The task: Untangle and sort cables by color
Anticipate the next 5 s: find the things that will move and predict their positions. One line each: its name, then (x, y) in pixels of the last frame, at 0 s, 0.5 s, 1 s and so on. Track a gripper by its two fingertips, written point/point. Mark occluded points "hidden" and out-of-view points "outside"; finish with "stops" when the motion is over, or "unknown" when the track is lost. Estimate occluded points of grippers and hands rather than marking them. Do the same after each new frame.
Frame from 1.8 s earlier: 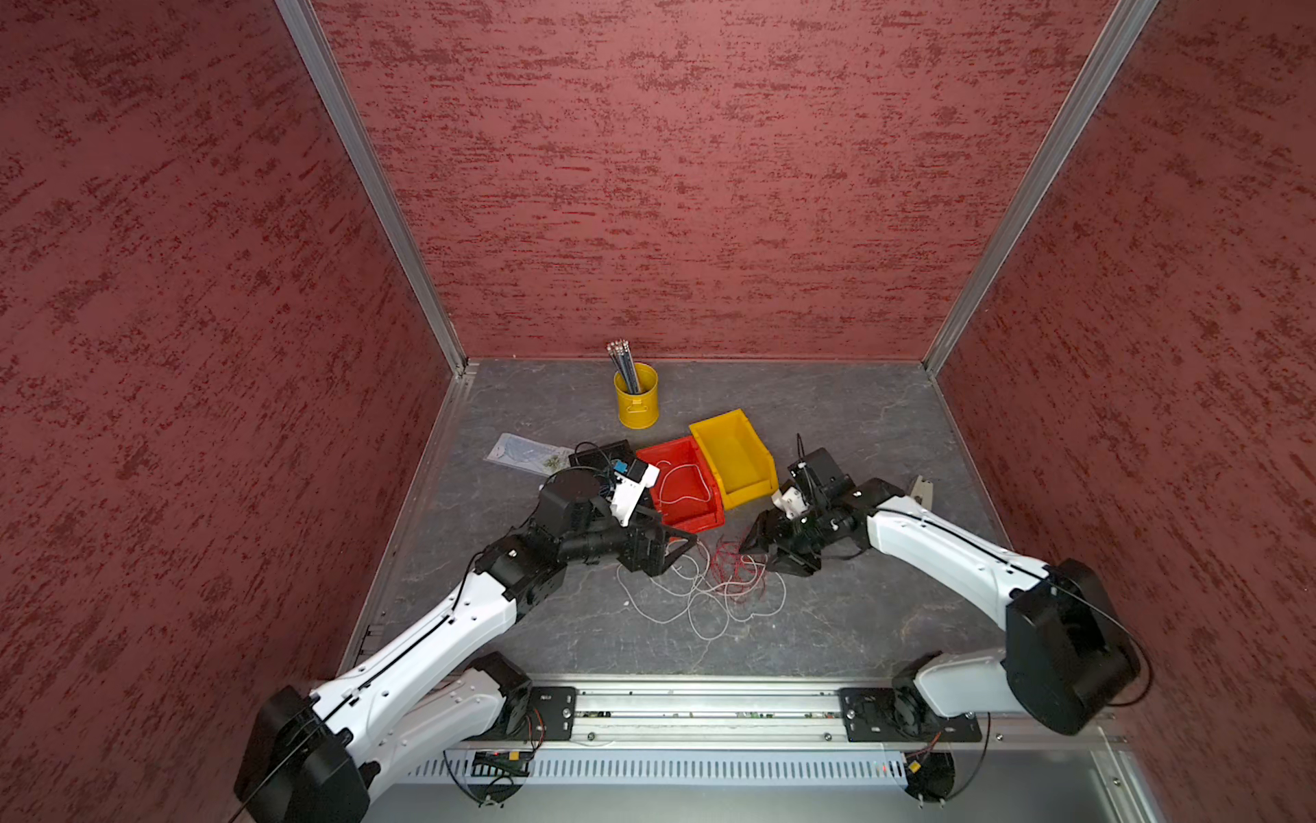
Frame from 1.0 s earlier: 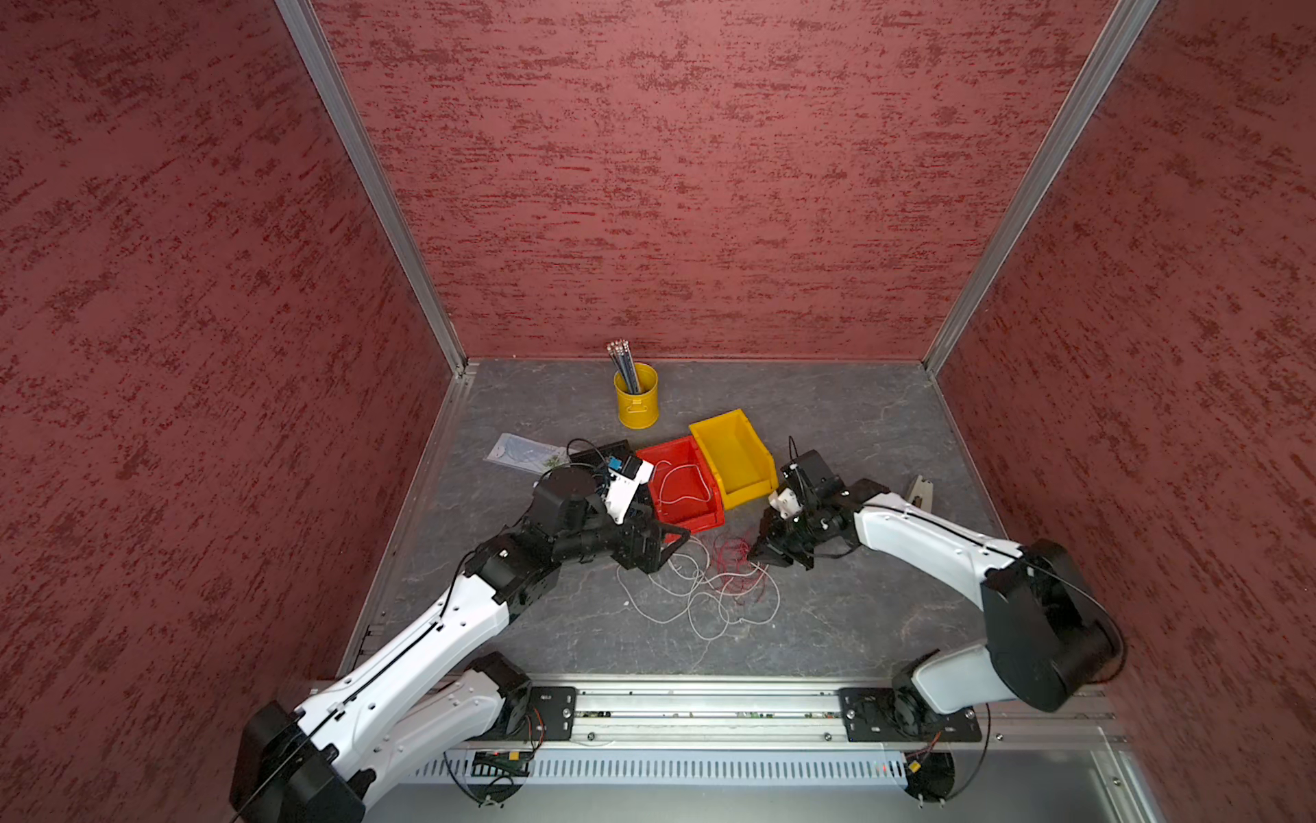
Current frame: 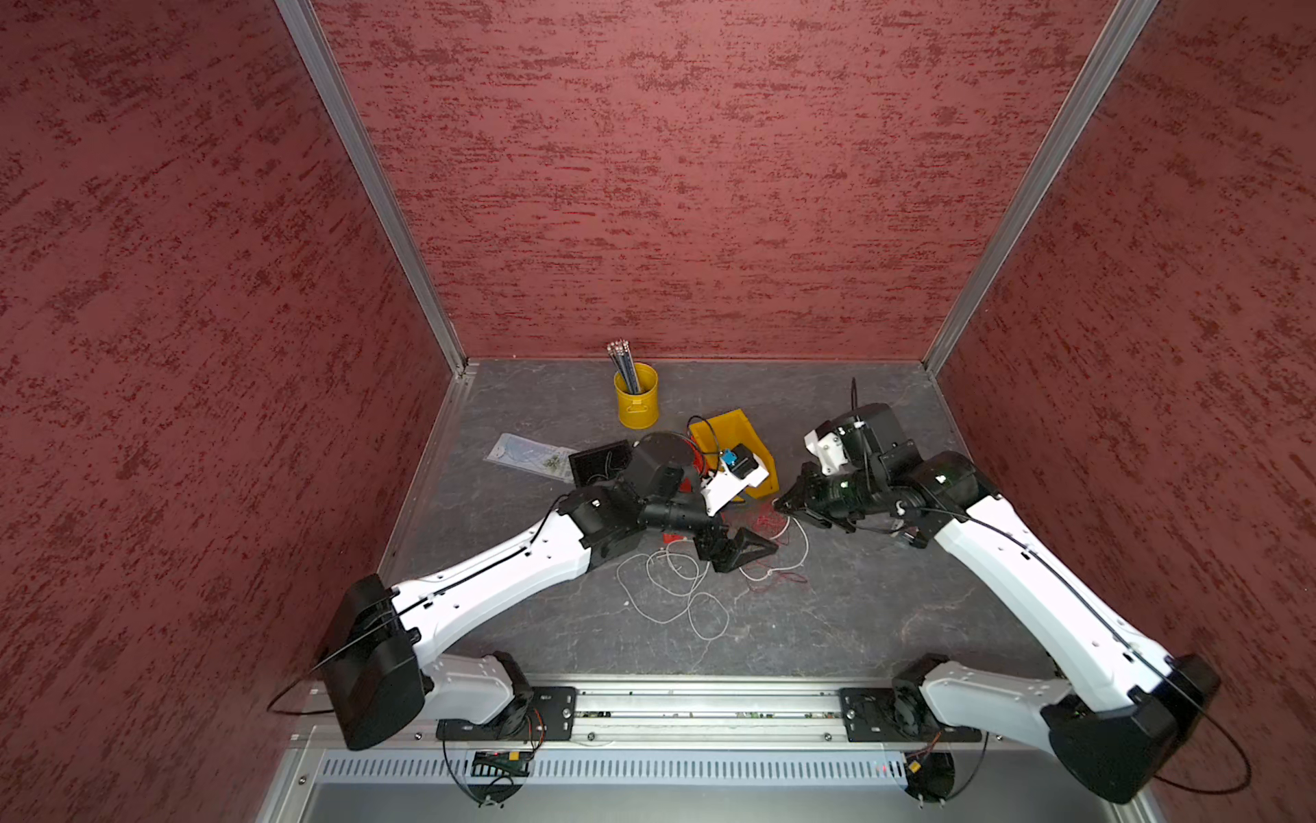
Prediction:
white cable: (773, 545) (771, 545) (769, 533) (742, 500) (718, 464) (694, 429) (682, 436) (675, 451) (677, 455) (681, 467) (685, 478)
robot's left gripper: (753, 504)/(774, 548) (764, 516)/(774, 537) (766, 528)/(767, 528) (748, 490)/(748, 490) (720, 428)/(720, 428) (698, 400)/(698, 400) (685, 426)/(685, 426) (679, 436)/(679, 436) (688, 438)/(689, 438) (689, 450)/(690, 450) (681, 473)/(681, 473)
robot's right gripper: (776, 508)/(777, 508) (775, 507)/(776, 507) (763, 497)/(783, 508) (776, 487)/(818, 510) (768, 469)/(807, 492) (762, 461)/(799, 485) (754, 466)/(793, 489) (748, 461)/(786, 484) stops

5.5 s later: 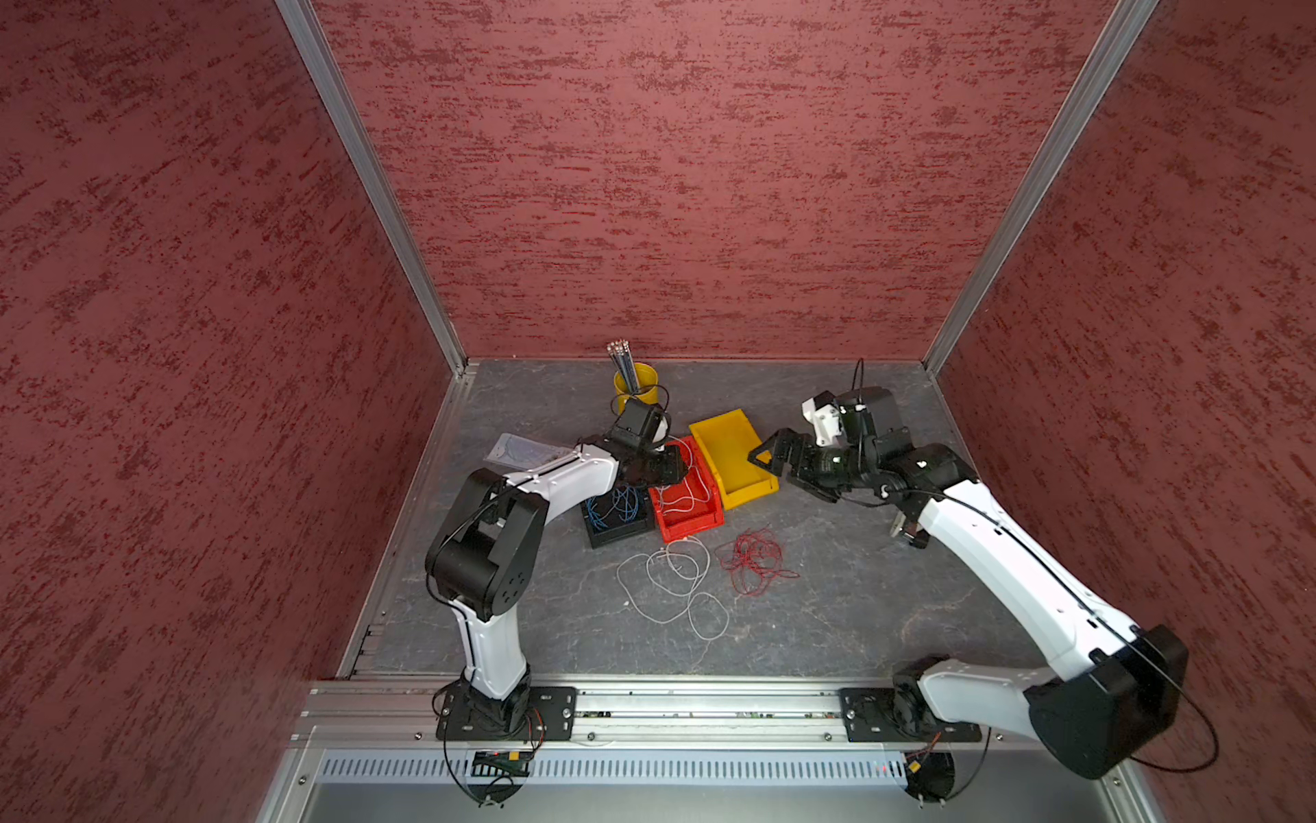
robot's left gripper: (674, 472)/(687, 471) (670, 454)/(697, 451) (644, 451)/(671, 450) (615, 488)/(643, 486) (597, 493)/(623, 488) (592, 505)/(619, 498) (592, 508)/(618, 500) (592, 512)/(618, 503) (592, 514)/(619, 505) (592, 512)/(620, 503) (599, 520)/(632, 510)
robot's right gripper: (750, 457)/(787, 477) (753, 467)/(791, 486) (723, 496)/(754, 505) (654, 420)/(686, 416) (645, 435)/(673, 425) (651, 438)/(669, 430) (654, 445)/(672, 436) (660, 438)/(680, 426) (664, 451)/(681, 443) (665, 446)/(686, 436) (686, 550)/(714, 535)

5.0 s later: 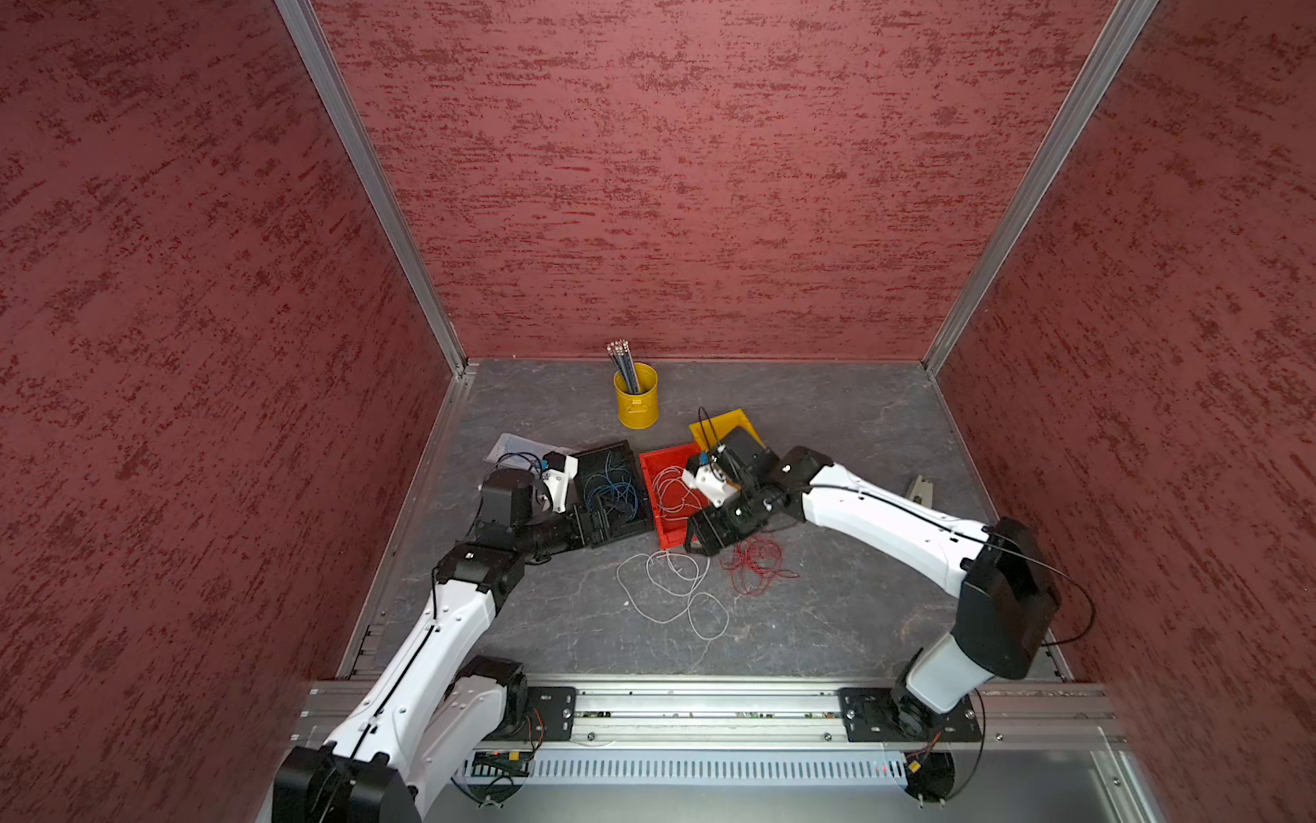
white cable: (677, 597) (677, 597) (681, 601) (684, 604) (687, 579) (690, 535) (709, 465) (701, 437) (687, 434) (691, 427) (707, 414)
robot's left gripper: (599, 520)/(632, 510) (556, 544)/(598, 524) (529, 557)/(574, 528) (504, 563)/(551, 528) (499, 566)/(546, 530) (537, 523)/(577, 497) (616, 486)/(649, 498) (694, 480)/(722, 525) (710, 447)/(741, 492) (708, 434)/(739, 472) (612, 444)/(653, 476)
robot's right gripper: (686, 550)/(714, 535) (658, 615)/(680, 580) (621, 621)/(642, 586) (623, 610)/(642, 582) (638, 584)/(639, 583) (661, 498)/(662, 497) (688, 389)/(689, 389) (674, 384)/(675, 383) (663, 382)/(664, 382) (675, 370)/(676, 370) (673, 338)/(674, 338)

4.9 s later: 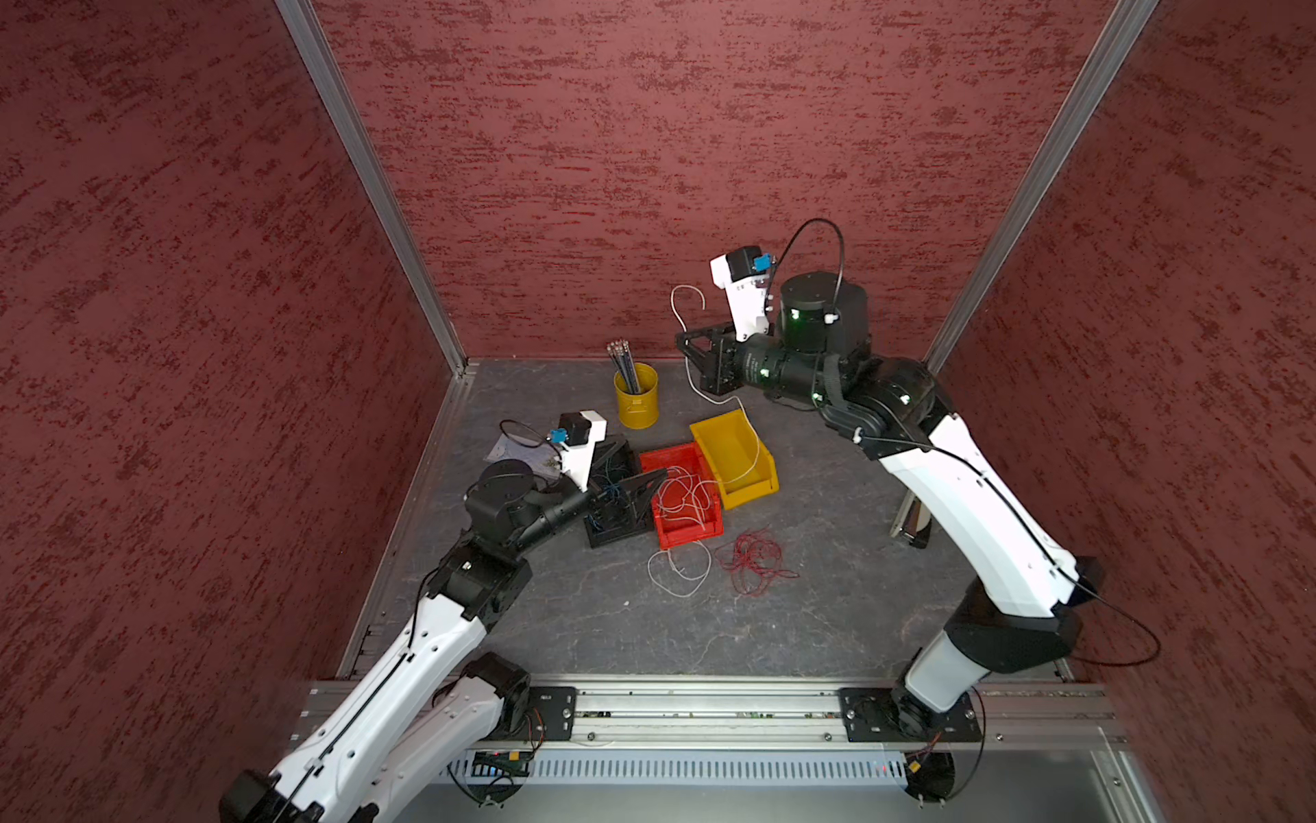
white cable: (709, 414) (695, 414) (688, 408) (680, 403) (675, 402) (676, 414) (675, 436) (674, 469) (680, 490) (691, 498) (691, 496)
robot's left gripper: (626, 439)/(665, 472) (596, 467)/(637, 493) (589, 477)/(631, 502) (584, 483)/(627, 508) (583, 485)/(625, 509) (583, 490)/(625, 513) stops
robot's right gripper: (681, 337)/(682, 337) (661, 343)/(662, 343) (641, 337)/(642, 337) (661, 286)/(662, 286) (655, 310)/(656, 310) (656, 335)/(657, 335) (643, 371)/(643, 372) (652, 427)/(653, 427) (673, 457)/(673, 458) (656, 473)/(674, 476) (656, 461)/(694, 463)

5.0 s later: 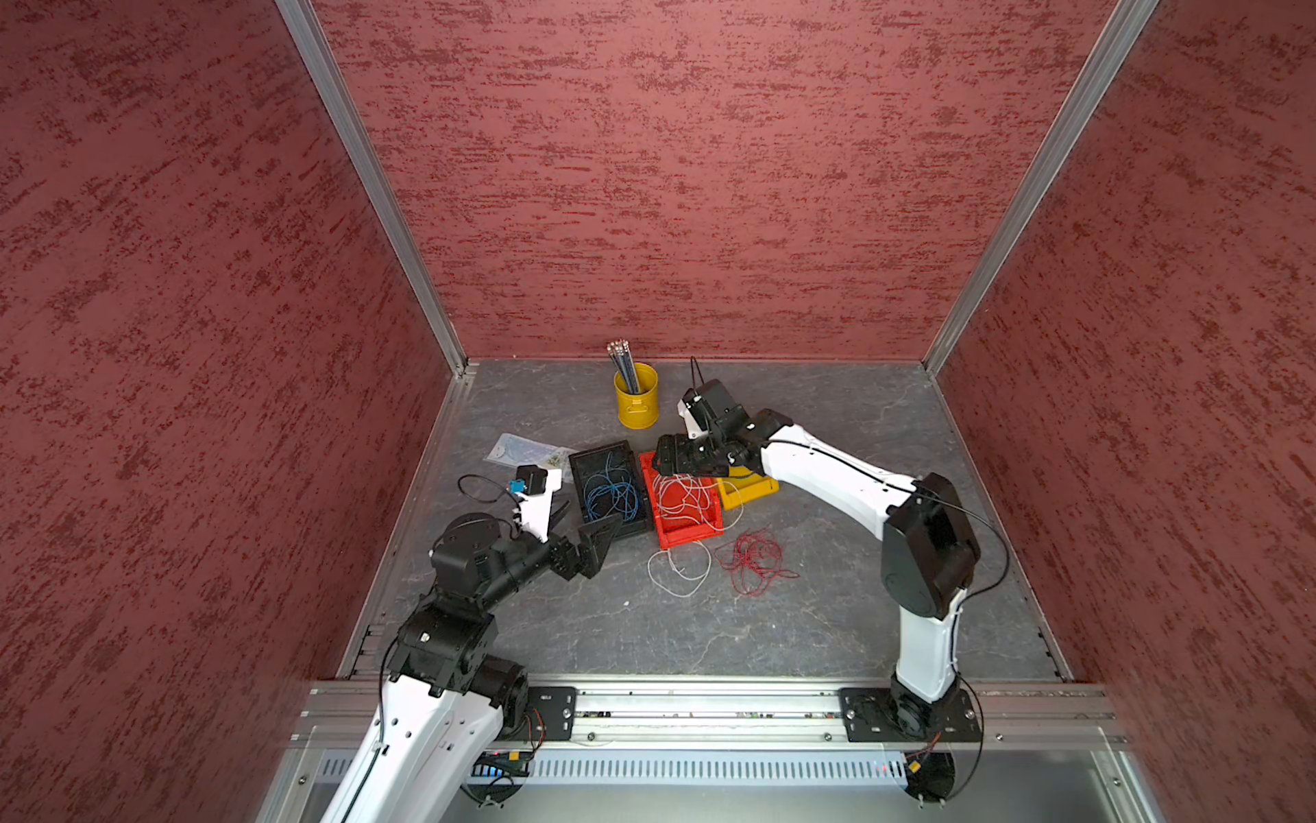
white cable: (691, 496) (691, 494) (691, 494) (687, 489) (680, 487) (676, 489) (689, 485) (704, 481) (712, 480) (720, 479) (751, 476)
robot's left gripper: (578, 497)/(621, 518) (593, 499)/(631, 518) (608, 506)/(644, 528) stops
robot's right gripper: (657, 461)/(694, 463) (727, 484)/(768, 488) (722, 510)/(750, 514) (734, 509)/(734, 509) (687, 481)/(688, 481) (705, 478)/(706, 477) (722, 483)/(723, 483) (756, 474)/(757, 474) (778, 469)/(779, 469) (793, 473)/(794, 473) (813, 474)/(814, 475)

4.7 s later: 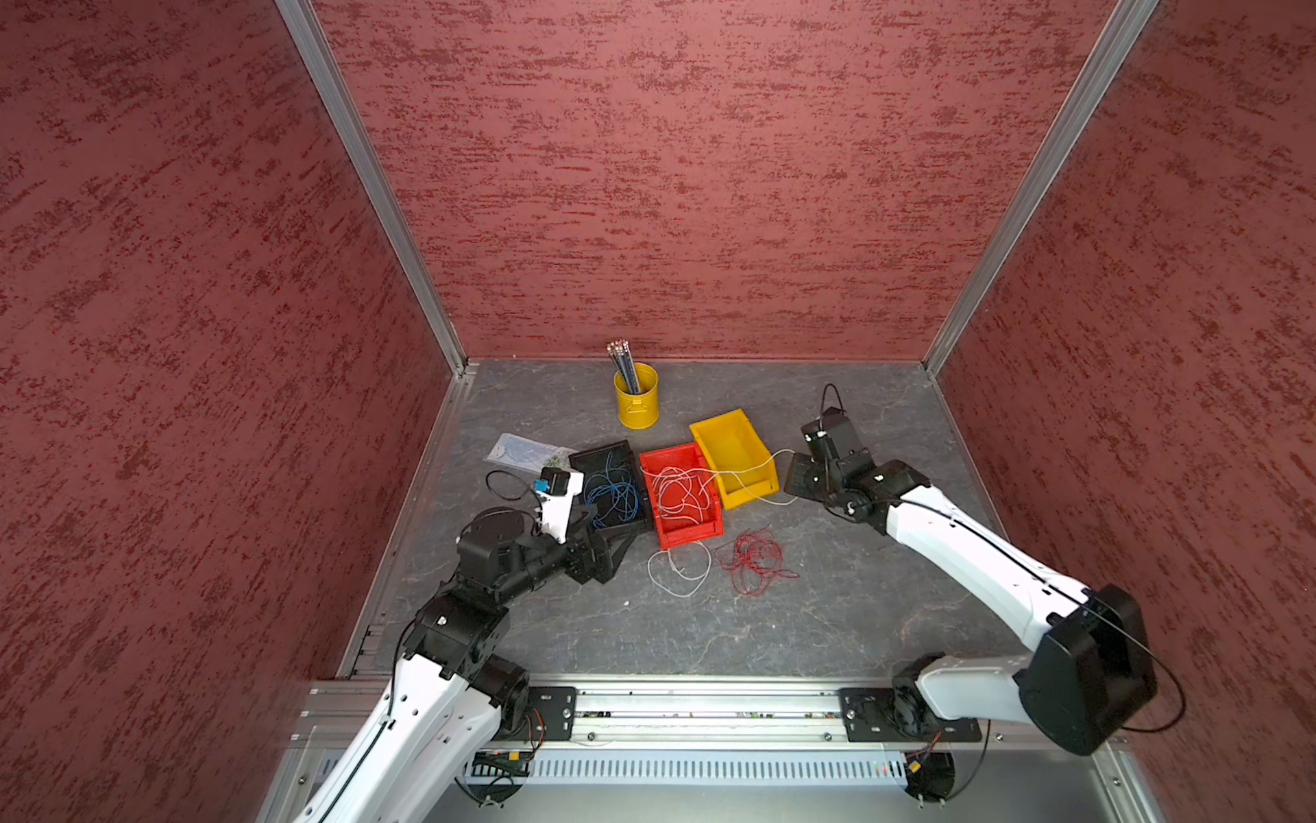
white cable: (724, 479) (769, 473) (746, 409) (708, 424) (700, 450) (695, 465) (685, 478) (678, 485) (683, 494) stops
robot's left gripper: (598, 509)/(638, 529) (599, 508)/(638, 528) (599, 507)/(638, 527) (595, 507)/(635, 527) (594, 509)/(635, 530) (595, 510)/(635, 530) (593, 512)/(634, 532) (593, 512)/(634, 529) (595, 518)/(637, 527) (596, 521)/(638, 525) (607, 540)/(649, 541)
robot's right gripper: (799, 474)/(801, 474) (832, 464)/(833, 464) (779, 389)/(780, 389) (747, 394)/(748, 394) (739, 420)/(740, 420) (734, 438)/(735, 438) (717, 461)/(718, 461) (677, 467)/(678, 467) (673, 480)/(694, 478) (658, 453)/(702, 446) (668, 433)/(713, 428)

